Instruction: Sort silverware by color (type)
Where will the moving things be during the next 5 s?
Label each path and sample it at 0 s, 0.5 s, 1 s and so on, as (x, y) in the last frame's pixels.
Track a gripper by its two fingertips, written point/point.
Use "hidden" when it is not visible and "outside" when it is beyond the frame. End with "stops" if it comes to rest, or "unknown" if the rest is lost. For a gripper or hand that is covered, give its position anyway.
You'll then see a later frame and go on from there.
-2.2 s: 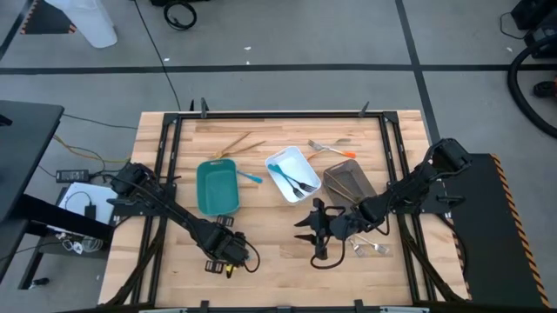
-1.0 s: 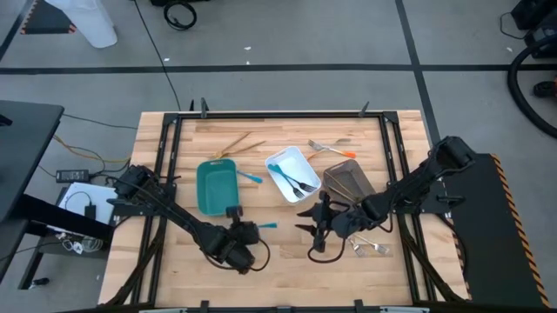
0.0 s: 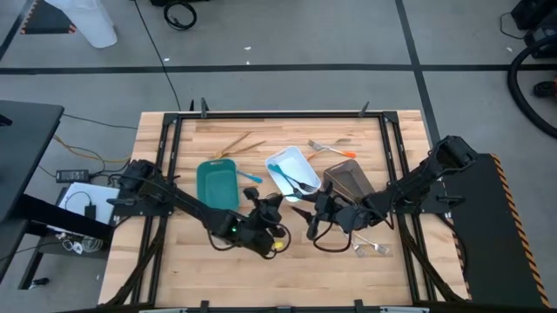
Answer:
teal-handled fork: (282, 196) (292, 192) (294, 191) (295, 190) (293, 189) (291, 185) (291, 179) (290, 175) stops
robot's left gripper: (282, 195)/(282, 196) (294, 191)/(295, 191) (297, 189)/(297, 190) (296, 188)/(300, 195) (285, 205)/(286, 214) (256, 224)/(255, 233) (249, 218)/(247, 227) (241, 213)/(240, 222) (243, 205)/(242, 215) (247, 199)/(246, 209) (249, 190)/(249, 199)
robot's right gripper: (291, 207)/(295, 196) (292, 194)/(299, 182) (294, 187)/(298, 181) (295, 186)/(296, 186) (290, 190)/(290, 189) (286, 182)/(286, 182) (287, 174)/(287, 173) (291, 175)/(291, 174) (288, 169)/(288, 169) (289, 173)/(289, 173) (292, 177)/(292, 176)

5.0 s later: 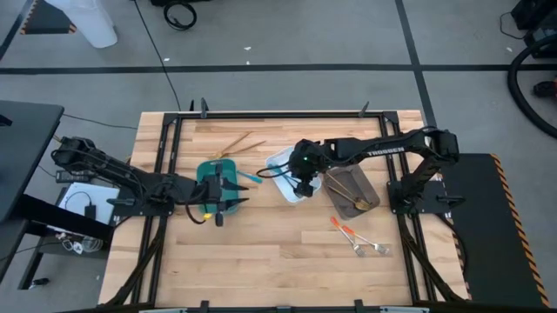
robot's left gripper: (249, 190)/(249, 199) (249, 191)/(249, 200) (249, 191)/(249, 200) (248, 192)/(248, 201) (245, 188)/(246, 197) (240, 173)/(243, 179) (232, 165)/(237, 170) (233, 151)/(238, 156) (237, 145)/(242, 149) (241, 145)/(246, 149) (238, 151)/(242, 156)
robot's right gripper: (292, 177)/(292, 176) (297, 177)/(297, 177) (295, 176)/(296, 172) (292, 176)/(293, 169) (281, 199)/(281, 191) (281, 214)/(281, 207) (279, 217)/(280, 209) (280, 219)/(280, 211) (281, 223)/(281, 215) (282, 228)/(282, 220) (283, 230)/(283, 222)

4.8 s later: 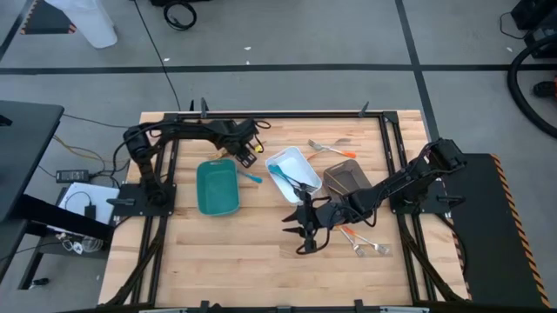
gold fork: (239, 150) (239, 150) (243, 151) (264, 153) (284, 157) (295, 170) (300, 170) (305, 169) (305, 170) (305, 171) (310, 170)
teal-handled fork: (243, 174) (246, 173) (254, 176) (255, 176) (255, 176) hidden hidden hidden hidden hidden hidden
robot's left gripper: (239, 150)/(243, 154) (239, 154)/(240, 155) (247, 150)/(247, 150) (267, 146)/(267, 147) (282, 156)/(283, 157) (294, 173)/(294, 175) (300, 172)/(300, 173) (301, 170)/(302, 172) (302, 172)/(302, 173) (300, 168)/(301, 176) (288, 179)/(290, 188)
robot's right gripper: (283, 230)/(283, 222) (283, 230)/(283, 222) (289, 225)/(289, 217) (288, 210)/(290, 203) (297, 182)/(300, 175) (299, 177)/(301, 170) (300, 176)/(301, 168) (301, 172)/(302, 163) (301, 168)/(301, 165) (300, 167)/(300, 166) (303, 172)/(303, 170)

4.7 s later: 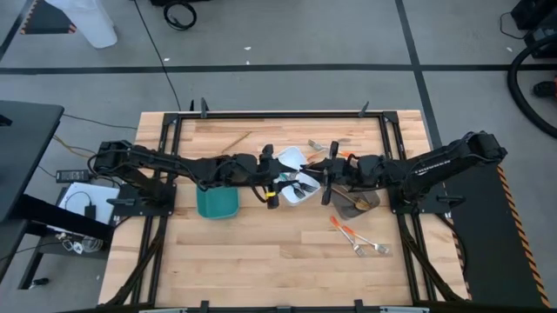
gold fork: (305, 171) (313, 169) (329, 170) (340, 179) (345, 184) (346, 187) (347, 190) stops
robot's left gripper: (297, 171)/(298, 181) (286, 181)/(288, 190) (284, 184)/(286, 193) (283, 184)/(284, 193) (282, 184)/(283, 193) (280, 186)/(281, 195) stops
robot's right gripper: (300, 169)/(300, 167) (308, 173)/(308, 171) (325, 166)/(326, 165) (339, 176)/(340, 175) (346, 188)/(346, 186) (346, 193)/(349, 188) (337, 189)/(339, 183) (335, 192)/(335, 186) stops

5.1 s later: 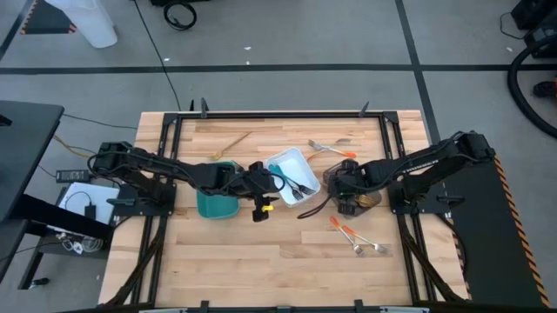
robot's left gripper: (278, 189)/(279, 198) (278, 189)/(279, 198) (278, 189)/(279, 198) (278, 189)/(279, 198) (278, 191)/(278, 200) (278, 191)/(278, 200) (271, 192)/(272, 201) (265, 191)/(265, 200) (257, 184)/(259, 193) (259, 167)/(261, 175) (259, 169)/(260, 178)
robot's right gripper: (337, 191)/(337, 187) (337, 194)/(338, 189) (338, 190)/(338, 189) (343, 185)/(344, 183) (348, 185)/(348, 183) (349, 189)/(352, 184) (343, 178)/(345, 173) (328, 154)/(330, 149) (317, 150)/(318, 146) stops

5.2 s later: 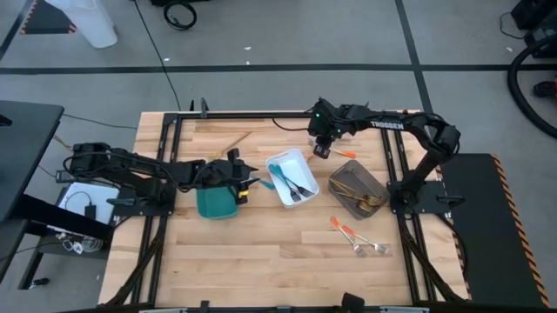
orange-handled fork: (332, 150) (332, 150) (332, 150) (332, 150) (332, 150) (332, 150) (332, 150) (332, 150) (330, 147) (329, 145) (313, 142)
robot's right gripper: (317, 143)/(318, 139) (317, 142)/(319, 138) (320, 146)/(322, 142) (321, 148)/(323, 144) (320, 146)/(322, 142) (331, 154)/(332, 150) (332, 154)/(334, 150) (338, 157)/(339, 155) (338, 155)/(339, 154) (333, 150)/(333, 149) (317, 154)/(318, 153)

